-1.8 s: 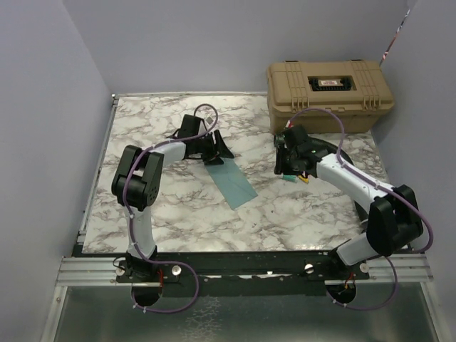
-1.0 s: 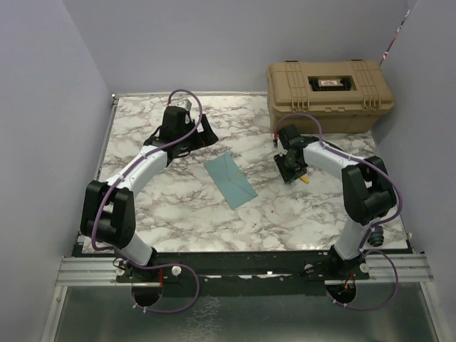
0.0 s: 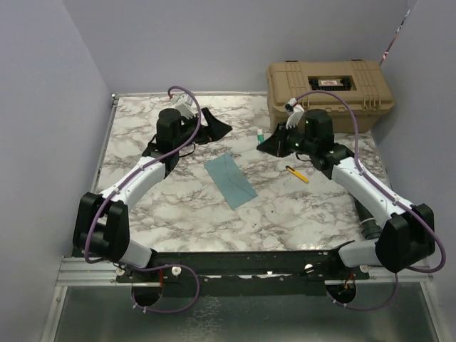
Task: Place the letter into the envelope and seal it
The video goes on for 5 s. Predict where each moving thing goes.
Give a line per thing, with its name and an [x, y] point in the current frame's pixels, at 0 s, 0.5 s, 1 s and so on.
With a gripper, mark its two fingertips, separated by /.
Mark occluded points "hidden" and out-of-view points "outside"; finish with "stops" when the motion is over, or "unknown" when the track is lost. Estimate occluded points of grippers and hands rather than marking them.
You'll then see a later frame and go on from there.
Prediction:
green and white glue stick: [260, 138] [252, 126] [251, 129] [249, 129] [249, 128] [249, 123] [244, 117] [240, 108] [233, 98] [234, 93] [234, 92]
small white glue cap: hidden hidden [251, 144] [249, 144] hidden hidden hidden hidden hidden [240, 103] [240, 101]
robot's left gripper: [218, 130]/[231, 127] [251, 127]/[258, 129] [252, 121]/[255, 123] [253, 125]/[256, 126] [254, 123]/[255, 124] [254, 114]/[255, 115] [248, 108]/[249, 108] [245, 98]/[246, 98] [235, 91]/[235, 90] [234, 86]/[235, 85] [236, 84]/[237, 83]
robot's right gripper: [260, 147]/[261, 147] [250, 137]/[250, 136] [248, 139]/[248, 138] [247, 137]/[247, 137] [246, 139]/[249, 135] [247, 135]/[248, 132] [245, 127]/[245, 126] [245, 118]/[245, 118] [236, 107]/[237, 106] [238, 107]/[253, 98] [244, 108]/[247, 110]

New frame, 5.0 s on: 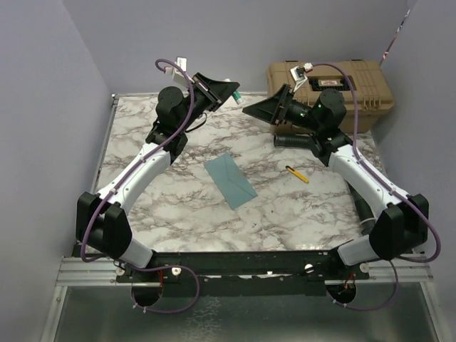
green and white glue stick: [234, 92] [235, 92] [234, 92] [224, 89] [216, 98] [223, 98] [231, 95] [230, 91] [229, 90] [231, 93] [234, 100]
small white glue cap: [240, 101] [241, 102] hidden hidden hidden [228, 108] [234, 108] [234, 104] [232, 102] [236, 105] [237, 114]
robot's left gripper: [236, 84]/[237, 83] [238, 85]/[239, 84] [237, 86]/[238, 85] [234, 88]/[235, 87] [217, 92]/[218, 90] [226, 92]/[227, 91] [236, 87]/[237, 87] [236, 83]/[236, 84] [234, 83]/[234, 83] [241, 88]/[242, 89] [241, 93]/[242, 94]
robot's right gripper: [245, 108]/[247, 110] [241, 108]/[240, 110] [239, 102]/[238, 104] [233, 104]/[233, 104] [220, 105]/[223, 103] [234, 107]/[244, 107] [235, 103]/[235, 105] [232, 108]/[232, 108] [229, 107]/[229, 107] [229, 101]/[229, 101] [242, 120]/[250, 115]

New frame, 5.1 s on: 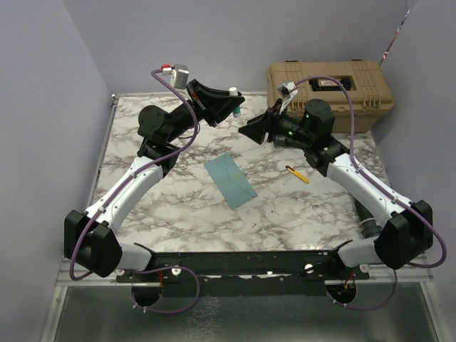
green and white glue stick: [235, 102] [237, 107] [237, 109] [237, 110] [234, 108] [228, 110] [213, 117] [211, 127] [212, 128] [212, 129] hidden
small white glue cap: [237, 115] [239, 120] [239, 122] hidden [236, 123] [311, 171] [311, 171] [311, 171] [311, 171] hidden hidden
robot's left gripper: [241, 94]/[243, 96] [244, 99]/[245, 101] [244, 101]/[244, 103] [244, 103]/[244, 104] [242, 102]/[243, 104] [243, 106]/[243, 106] [217, 110]/[218, 111] [215, 121]/[216, 122] [217, 122]/[219, 122] [218, 125]/[219, 125] [241, 140]/[242, 140]
robot's right gripper: [239, 129]/[247, 122] [239, 124]/[241, 114] [236, 125]/[236, 117] [236, 123]/[235, 115] [233, 116]/[233, 115] [233, 121]/[232, 114] [254, 126]/[267, 125] [306, 163]/[319, 169] [308, 169]/[317, 174] [312, 169]/[314, 170] [290, 147]/[292, 148]

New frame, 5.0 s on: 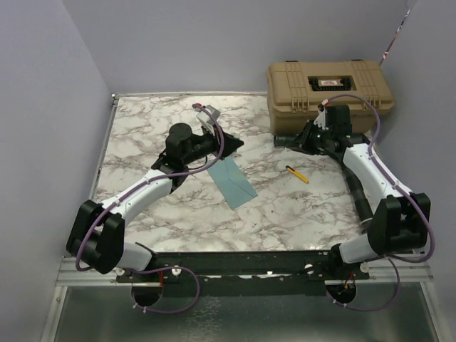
robot's left gripper: [241, 140]/[242, 141] [254, 147]/[255, 148] [259, 148]/[259, 149] [259, 148]/[260, 149] [260, 147]/[261, 148] [261, 146]/[262, 148] [260, 148]/[261, 150] [260, 148]/[260, 149] [261, 151]/[262, 153] [262, 153]/[262, 155] [263, 156]/[263, 157]
robot's right gripper: [289, 147]/[291, 148] [274, 134]/[275, 135] [267, 137]/[268, 138] [265, 139]/[266, 139] [263, 139]/[264, 139] [262, 138]/[263, 139] [261, 140]/[262, 140] [260, 139]/[261, 140] [262, 145]/[263, 145] [261, 149]/[263, 150] [261, 153]/[263, 154]

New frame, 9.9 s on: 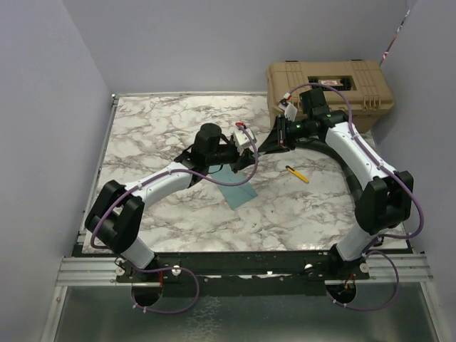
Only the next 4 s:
green and white glue stick: [255, 155] [256, 157] [257, 160] hidden hidden [264, 159] hidden [295, 167] [295, 167]
robot's left gripper: [258, 158]/[258, 160] [258, 159]/[259, 162] [259, 162]/[260, 165] [262, 163]/[263, 166] [263, 165]/[265, 168] [270, 164]/[272, 164] [267, 174]/[271, 173] [260, 174]/[273, 171] [226, 133]/[250, 130]
robot's right gripper: [259, 151]/[261, 152] [259, 152]/[260, 153] [259, 156]/[261, 157] [262, 160]/[264, 160] [264, 137]/[276, 142] [278, 137]/[291, 144] [285, 147]/[298, 155] [289, 152]/[304, 161] [300, 146]/[323, 160]

